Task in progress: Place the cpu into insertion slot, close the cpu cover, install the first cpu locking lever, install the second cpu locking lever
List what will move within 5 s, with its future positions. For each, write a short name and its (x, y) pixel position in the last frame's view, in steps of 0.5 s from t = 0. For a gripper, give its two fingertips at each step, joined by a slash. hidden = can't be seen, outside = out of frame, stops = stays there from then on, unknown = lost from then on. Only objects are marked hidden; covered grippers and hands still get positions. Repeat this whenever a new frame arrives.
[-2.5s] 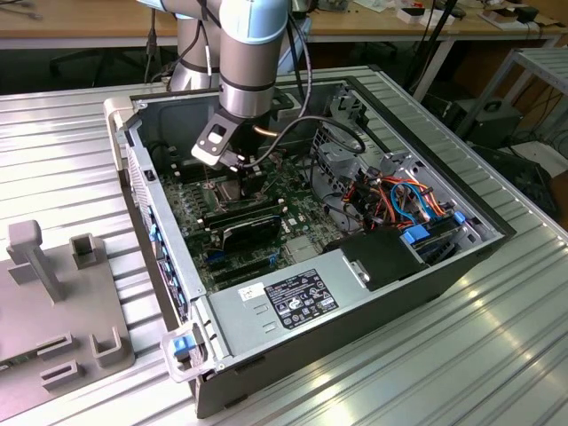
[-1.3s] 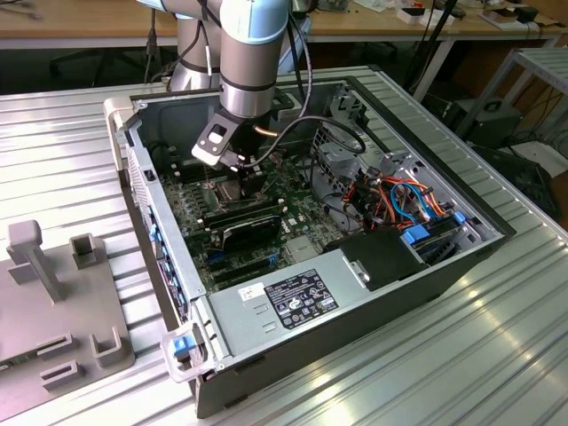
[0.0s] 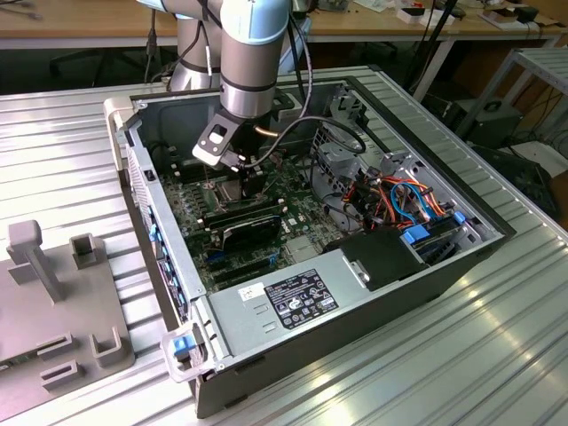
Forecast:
gripper: (246, 197)/(235, 177) (246, 197)/(235, 177) (247, 194)/(235, 174) (247, 190)/(235, 170) (246, 188)/(236, 172) (243, 183)/(239, 178) (241, 181)/(241, 180) stops

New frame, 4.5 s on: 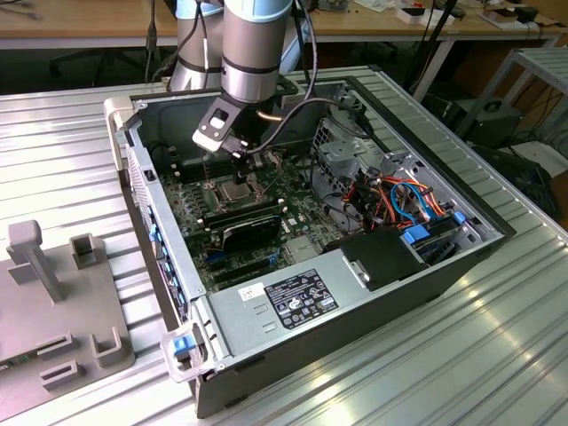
gripper: (241, 179)/(241, 179) (241, 179)/(241, 178) (241, 179)/(241, 178) (241, 179)/(241, 178) (242, 176)/(242, 175) (243, 168)/(243, 168) (243, 166)/(243, 166) (246, 165)/(246, 165) (250, 160)/(250, 159) (252, 148)/(252, 148) (257, 147)/(257, 146)

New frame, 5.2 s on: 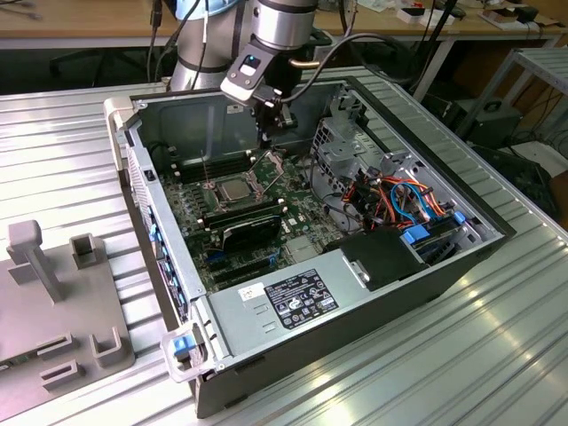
gripper: (262, 146)/(262, 146) (271, 144)/(271, 144) (279, 143)/(279, 143) (283, 142)/(283, 142) (284, 144)/(284, 143) (287, 148)/(287, 147) (289, 152)/(289, 152) (287, 156)/(287, 156) (284, 160)/(284, 159) (278, 161)/(277, 161) (270, 164)/(270, 163)

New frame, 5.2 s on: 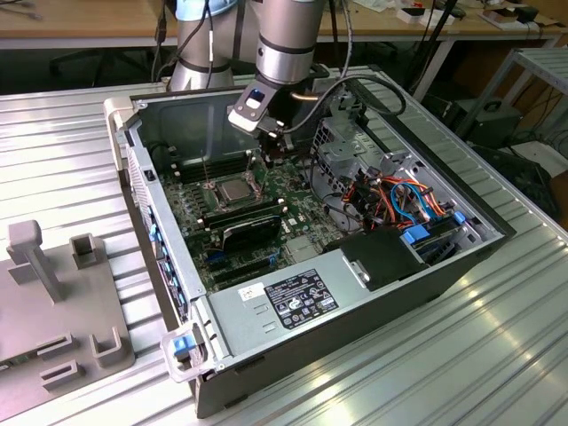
metal cpu cover: (257, 173) (241, 184) (235, 189) stops
gripper: (266, 165)/(266, 164) (257, 167)/(257, 166) (256, 167)/(256, 167) (251, 170)/(251, 169) (241, 175)/(241, 175) (227, 181)/(227, 181) (225, 183)/(225, 183) (224, 185)/(224, 185) (224, 187)/(224, 187) (224, 183)/(224, 183) (225, 181)/(225, 180)

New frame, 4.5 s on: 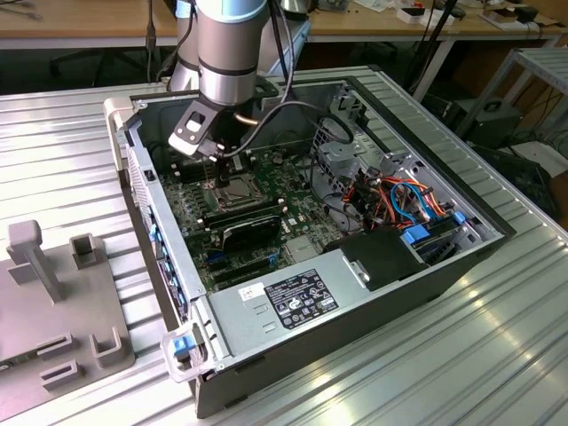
gripper: (224, 183)/(224, 183) (225, 181)/(225, 180) (225, 181)/(225, 180) (234, 178)/(233, 178) (234, 176)/(234, 175) (234, 167)/(234, 167) stops

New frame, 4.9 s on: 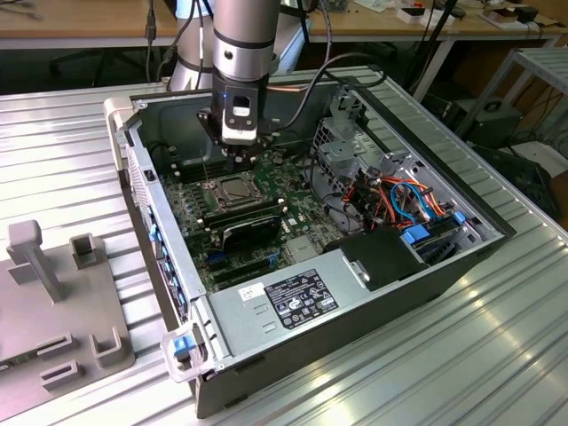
gripper: (234, 166)/(234, 166) (234, 166)/(234, 165) (234, 165)/(234, 165) (234, 165)/(234, 165) (234, 165)/(234, 165) (234, 165)/(233, 165) (234, 164)/(233, 164) (233, 164)/(233, 164) (231, 165)/(230, 165) (228, 164)/(227, 164) (228, 156)/(228, 156)

